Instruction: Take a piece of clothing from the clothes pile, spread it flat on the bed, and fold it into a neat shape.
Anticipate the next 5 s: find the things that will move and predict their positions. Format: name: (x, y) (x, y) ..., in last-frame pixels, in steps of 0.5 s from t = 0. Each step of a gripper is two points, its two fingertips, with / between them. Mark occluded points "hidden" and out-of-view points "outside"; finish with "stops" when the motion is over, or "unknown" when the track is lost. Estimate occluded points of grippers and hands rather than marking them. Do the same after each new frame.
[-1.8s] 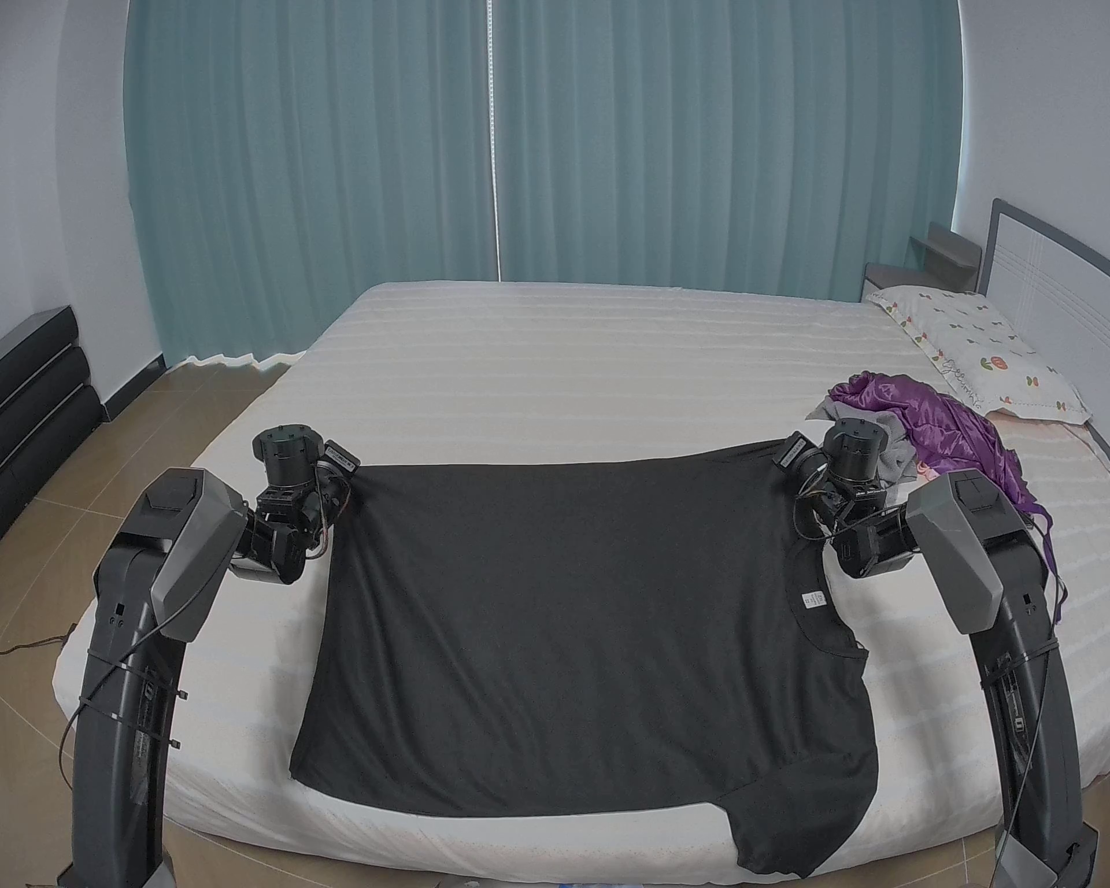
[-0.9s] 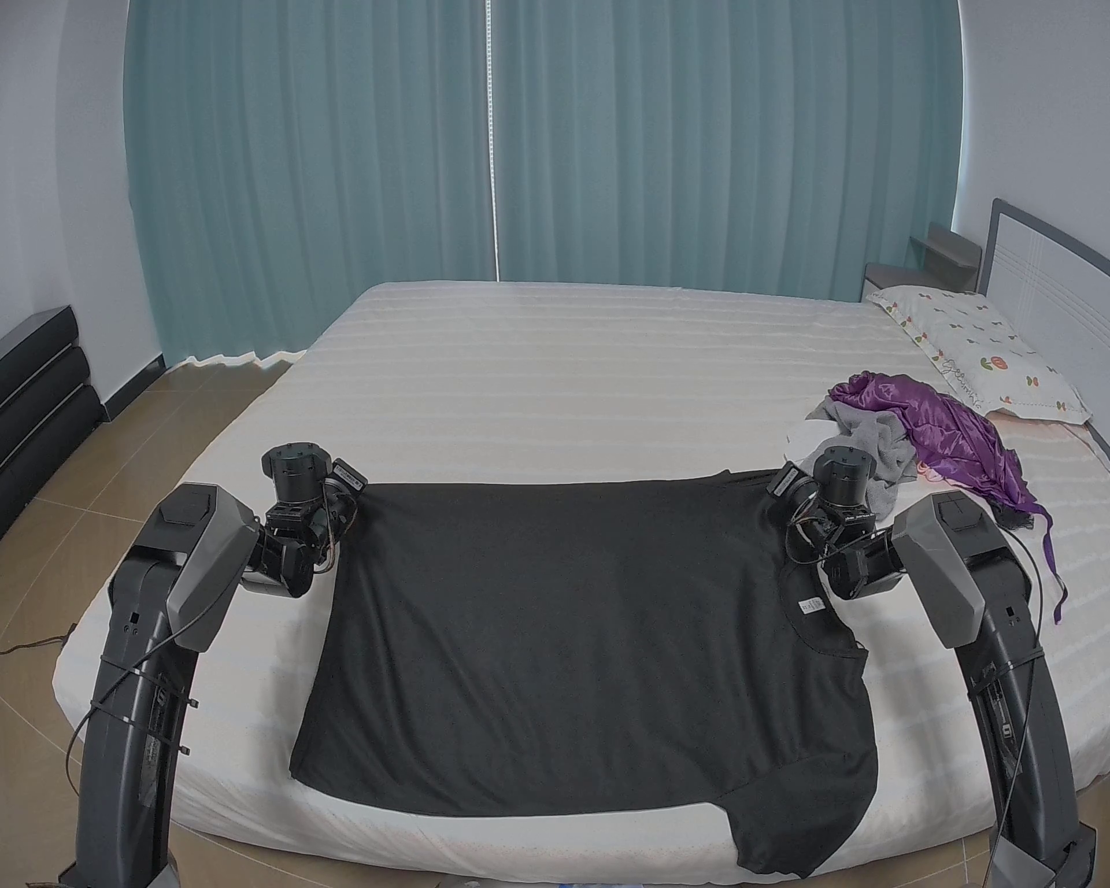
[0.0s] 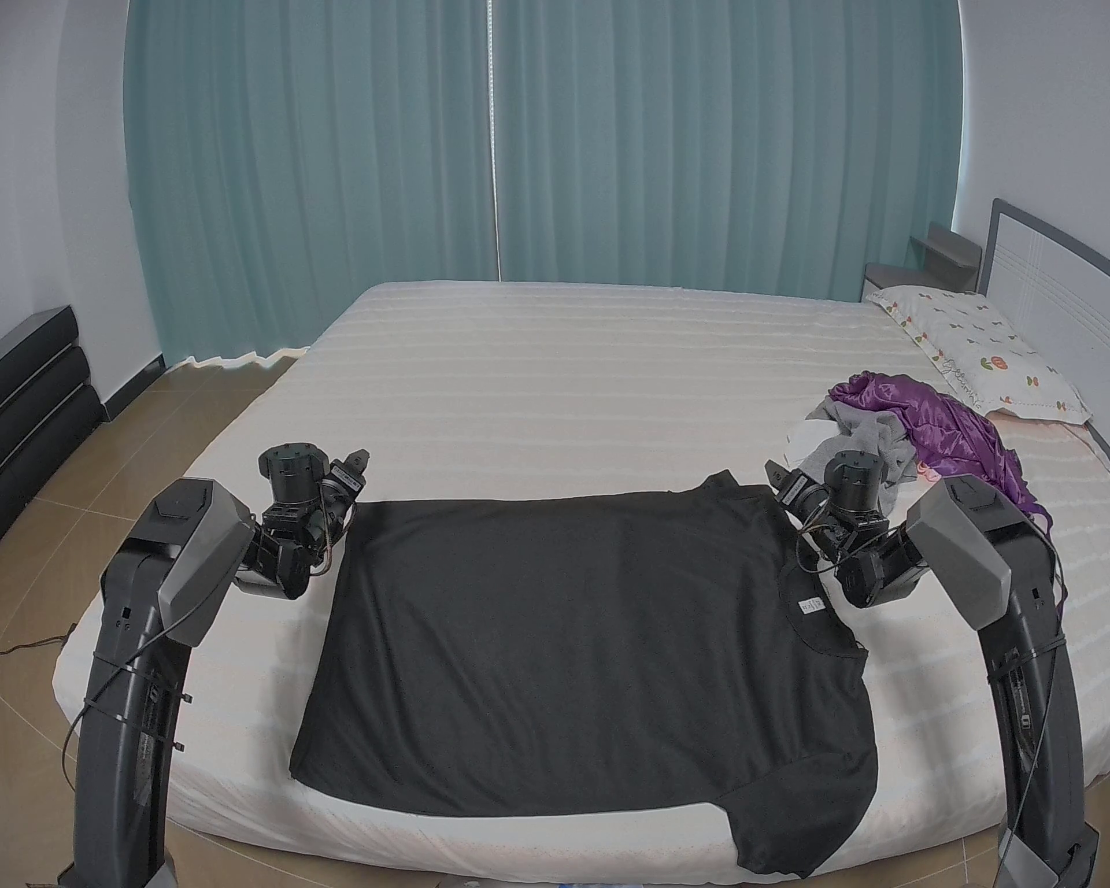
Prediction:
black T-shirt: (586, 656) (586, 656) (586, 656) (586, 631) (586, 619) (585, 613) stops
robot's left gripper: (329, 503)/(361, 455) (308, 509)/(343, 455) (285, 596)/(325, 534) (280, 683)/(325, 624) (296, 716)/(343, 663) (302, 727)/(350, 678) (317, 716)/(320, 714) (304, 725)/(307, 723) (300, 727)/(304, 724) (302, 726)/(305, 723) (285, 742)/(330, 704)
robot's right gripper: (772, 467)/(816, 500) (797, 508)/(844, 543) (817, 599)/(867, 636) (818, 667)/(863, 701) (816, 675)/(862, 709) (815, 679)/(861, 712) stops

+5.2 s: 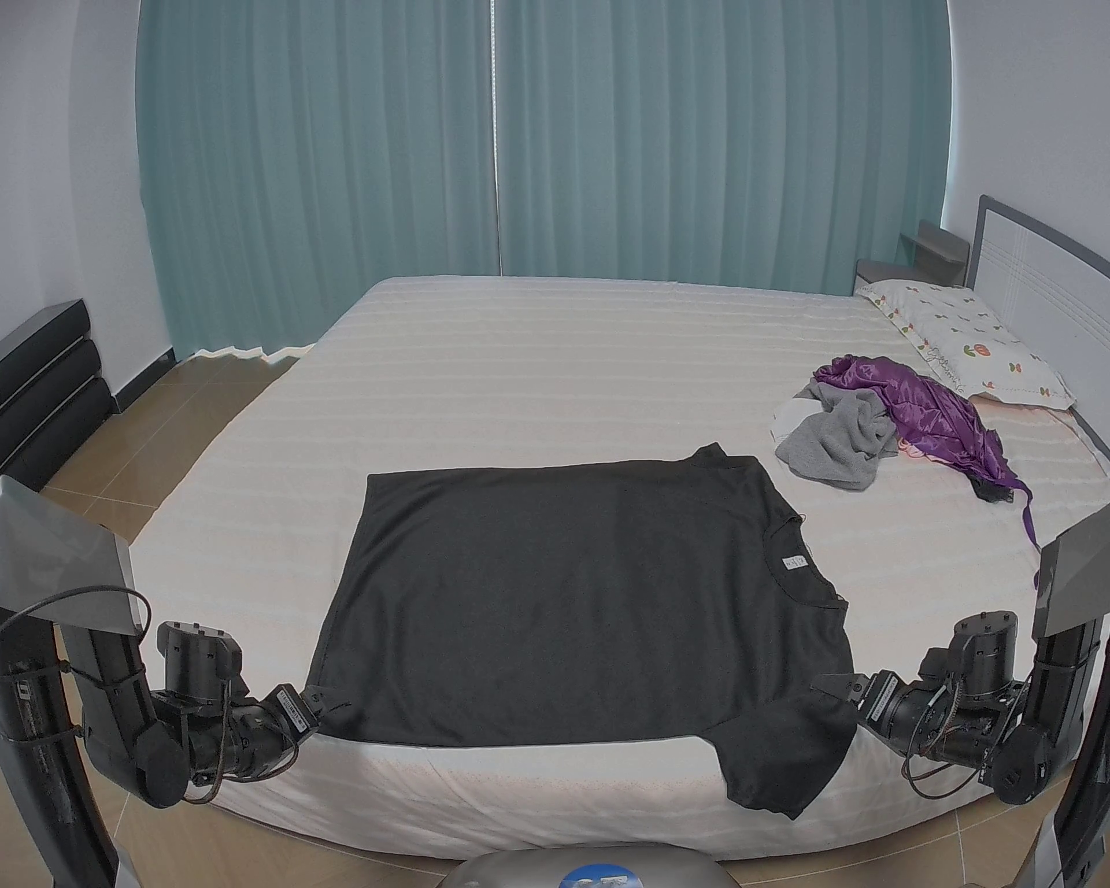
robot's left gripper: (294, 741)/(345, 698) (306, 720)/(356, 680) (315, 717)/(340, 697) (318, 709)/(321, 706) stops
robot's right gripper: (817, 683)/(861, 719) (818, 680)/(860, 718) (818, 677)/(860, 715) (829, 675)/(872, 711) (831, 677)/(873, 713) (818, 672)/(858, 706) (844, 667)/(846, 669) (848, 644)/(851, 646) (838, 625)/(872, 666) (840, 686)/(879, 704) (818, 706)/(859, 720)

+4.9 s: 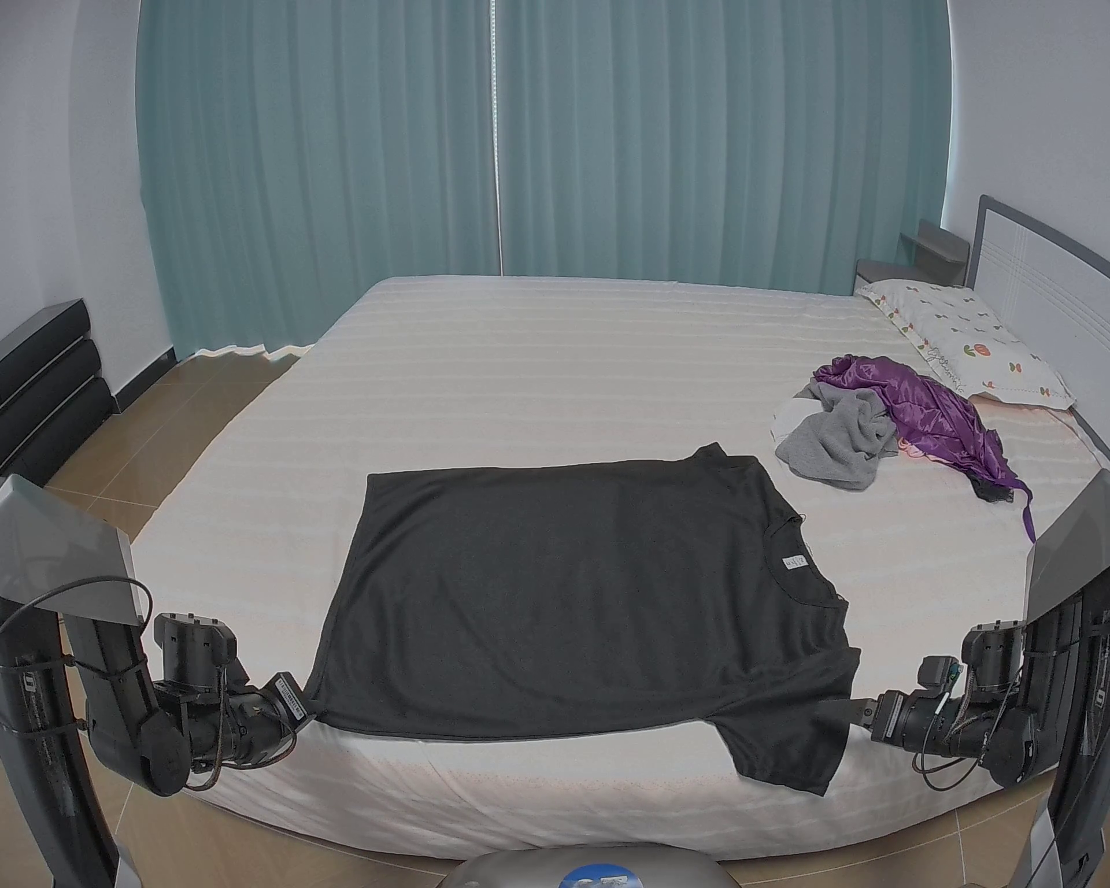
black T-shirt: (585, 602) (585, 602) (585, 602) (585, 602) (587, 601) (589, 602) (591, 611) (593, 631) (597, 650) (599, 668) (601, 664)
robot's left gripper: (318, 708)/(321, 705) (318, 708)/(321, 705) (318, 708)/(321, 705) (318, 707)/(321, 705) (317, 705)/(320, 702) (307, 704)/(310, 702) (300, 721)/(303, 719) (287, 742)/(291, 741) (285, 773)/(289, 772) (280, 793)/(284, 793) (275, 780)/(279, 780)
robot's right gripper: (820, 707)/(860, 722) (809, 698)/(849, 714) (801, 698)/(840, 713) (832, 707)/(834, 708) (851, 707)/(853, 708) (863, 720)/(865, 721) (875, 734)/(877, 734) (884, 756)/(886, 756) (895, 766)/(897, 766) (904, 780)/(906, 780) (916, 768)/(918, 767)

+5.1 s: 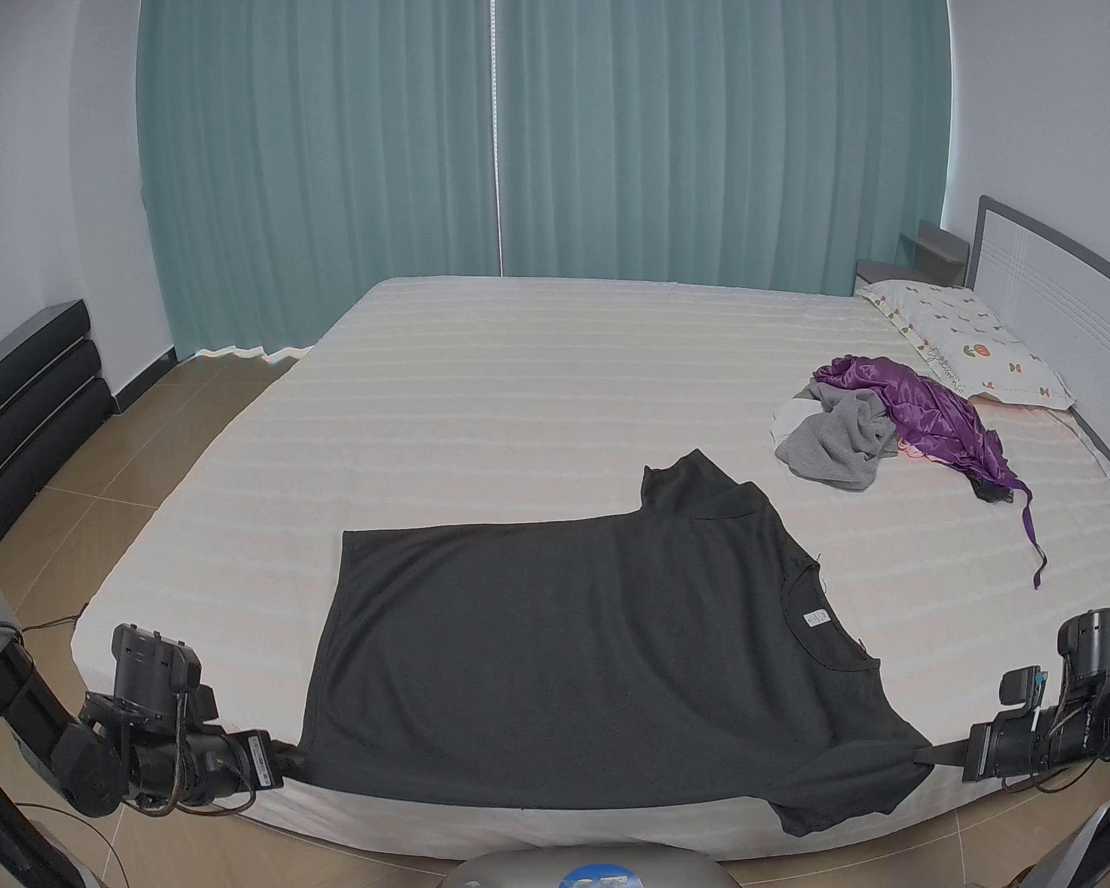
black T-shirt: (602, 663) (598, 639) (597, 635) (596, 633) (595, 631) (595, 631) (595, 631) (595, 631) (594, 631) (589, 641) (584, 653)
robot's left gripper: (276, 762)/(281, 761) (281, 672)/(285, 670) (282, 659)/(286, 657) (291, 655)/(295, 653) (307, 651)/(311, 649) (320, 652)/(324, 650) (325, 657)/(335, 651) (296, 658)/(349, 611) (287, 646)/(338, 590) (299, 636)/(346, 574) (293, 648)/(345, 594)
robot's right gripper: (917, 757)/(919, 757) (905, 686)/(907, 686) (899, 685)/(902, 685) (891, 671)/(893, 671) (868, 652)/(870, 653) (847, 652)/(849, 653) (830, 651)/(837, 654) (815, 625)/(859, 650) (846, 590)/(875, 635) (840, 614)/(870, 660) (838, 624)/(869, 670)

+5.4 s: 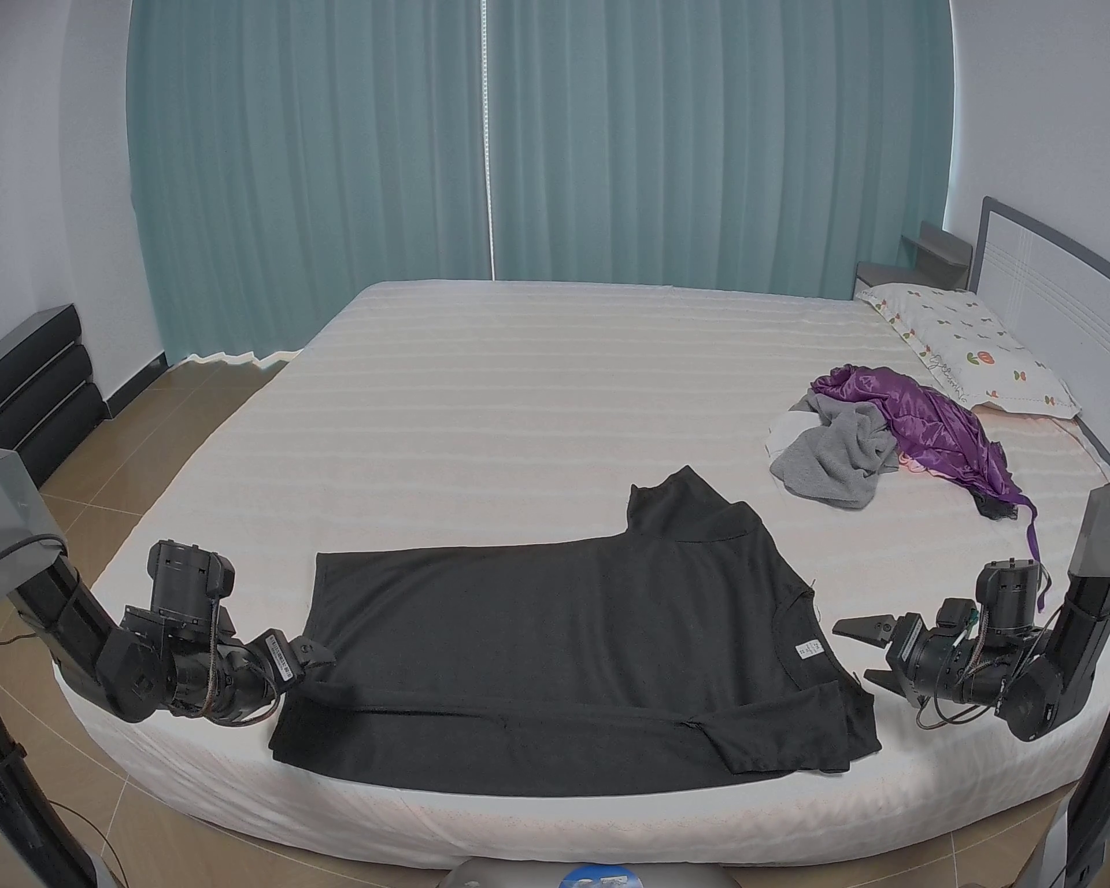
robot's left gripper: (268, 696)/(329, 656) (305, 708)/(364, 665) (303, 677)/(351, 624) (299, 673)/(341, 616) (295, 657)/(346, 612) (297, 673)/(351, 632) (311, 664)/(314, 662) (312, 648)/(316, 644) (313, 644)/(369, 624) (317, 660)/(372, 653) (332, 665)/(335, 664)

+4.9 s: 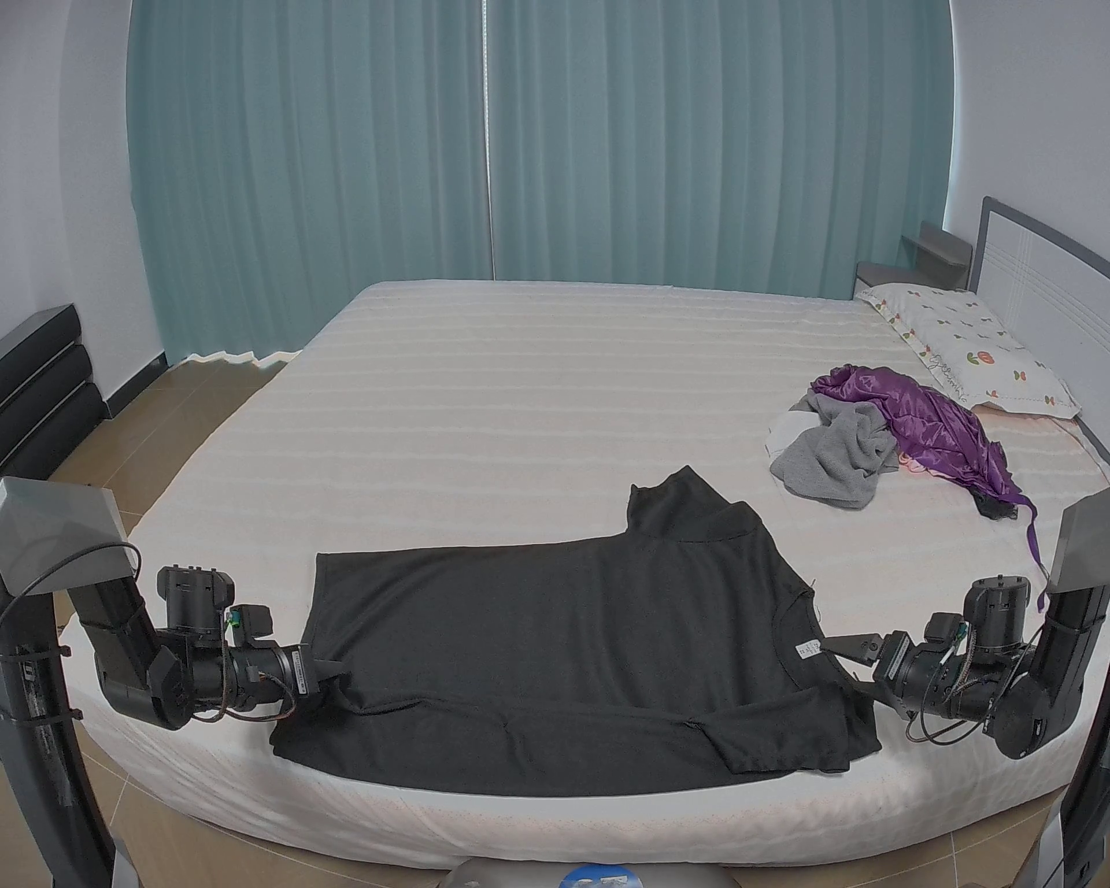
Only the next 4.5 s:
robot's left gripper: (335, 666)/(341, 665) (318, 655)/(321, 654) (302, 651)/(306, 650) (302, 654)/(306, 653) (301, 655)/(305, 654) (293, 657)/(296, 656) (290, 657)/(294, 656) (292, 658)/(295, 656) (290, 662)/(293, 660) (275, 667)/(279, 665)
robot's right gripper: (824, 646)/(857, 686) (819, 640)/(852, 678) (805, 640)/(845, 663) (792, 660)/(834, 672) (824, 674)/(826, 674) (833, 666)/(835, 666) (815, 668)/(847, 674) (809, 685)/(818, 684) (821, 681)/(823, 681) (851, 672)/(853, 672)

